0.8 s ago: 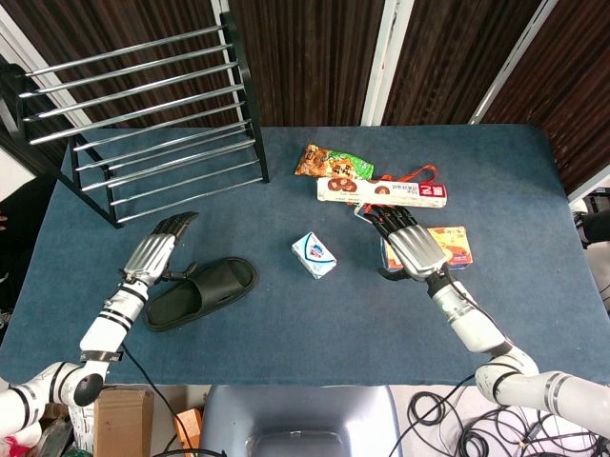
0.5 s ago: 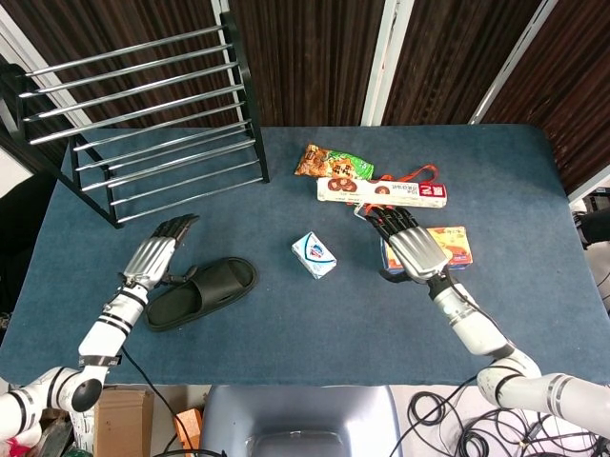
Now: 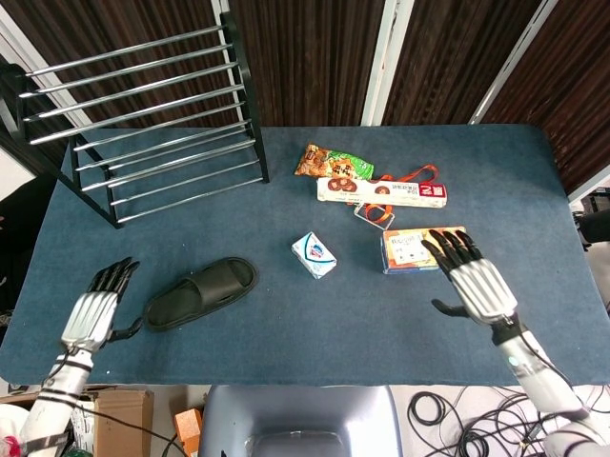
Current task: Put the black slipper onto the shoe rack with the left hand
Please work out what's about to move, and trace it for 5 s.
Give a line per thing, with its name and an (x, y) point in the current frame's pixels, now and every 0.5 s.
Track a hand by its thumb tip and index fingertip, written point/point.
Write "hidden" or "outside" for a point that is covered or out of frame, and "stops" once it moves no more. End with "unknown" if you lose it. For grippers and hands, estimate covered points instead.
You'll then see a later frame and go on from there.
black slipper: (201, 294) (201, 294) (201, 294) (201, 294) (201, 293) (211, 280) (219, 242) (192, 200) (184, 182) (183, 172) (183, 177)
left robot hand: (140, 318)/(139, 262) (153, 329)/(146, 273) (172, 333)/(161, 277) (187, 327)/(177, 274) (184, 323)/(174, 276) (191, 310)/(184, 269) (204, 274)/(191, 238) (186, 231)/(165, 203) (182, 215)/(156, 192) (183, 207)/(148, 182) (177, 205)/(139, 178)
right robot hand: (433, 301)/(422, 241) (457, 320)/(450, 259) (473, 332)/(468, 271) (475, 334)/(469, 272) (475, 335)/(470, 273) (474, 338)/(468, 275) (475, 342)/(468, 278) (479, 344)/(471, 280) (482, 347)/(477, 282) (488, 348)/(483, 282) (490, 350)/(485, 283)

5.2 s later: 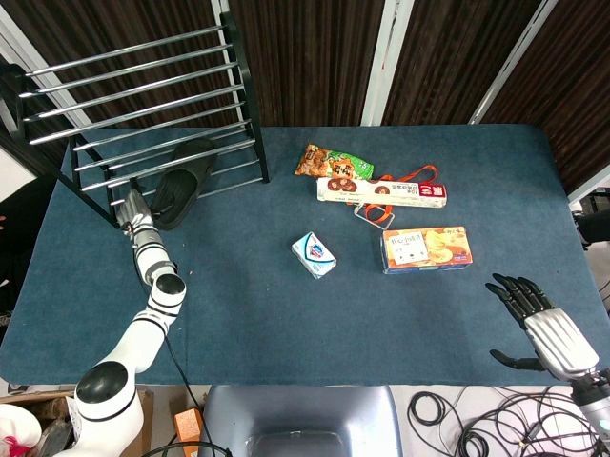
black slipper: (183, 184) (186, 184) (186, 184) (184, 185) (184, 185) (184, 185) (184, 178) (182, 172) stops
left robot hand: (173, 206)/(135, 178) (182, 202)/(152, 163) (188, 210)/(168, 169) (123, 253)/(116, 234) (146, 249)/(143, 233) (152, 240)/(148, 226) (174, 234)/(166, 209) (190, 226)/(182, 200) (202, 226)/(196, 200) (201, 270)/(203, 240) (114, 329)/(112, 279)
right robot hand: (491, 351)/(485, 284) (490, 350)/(485, 284) (487, 355)/(479, 289) (484, 357)/(477, 291) (480, 356)/(472, 291) (483, 357)/(475, 291) (484, 357)/(476, 292) (485, 358)/(479, 291) (487, 357)/(481, 291) (493, 352)/(490, 288) (510, 338)/(518, 273)

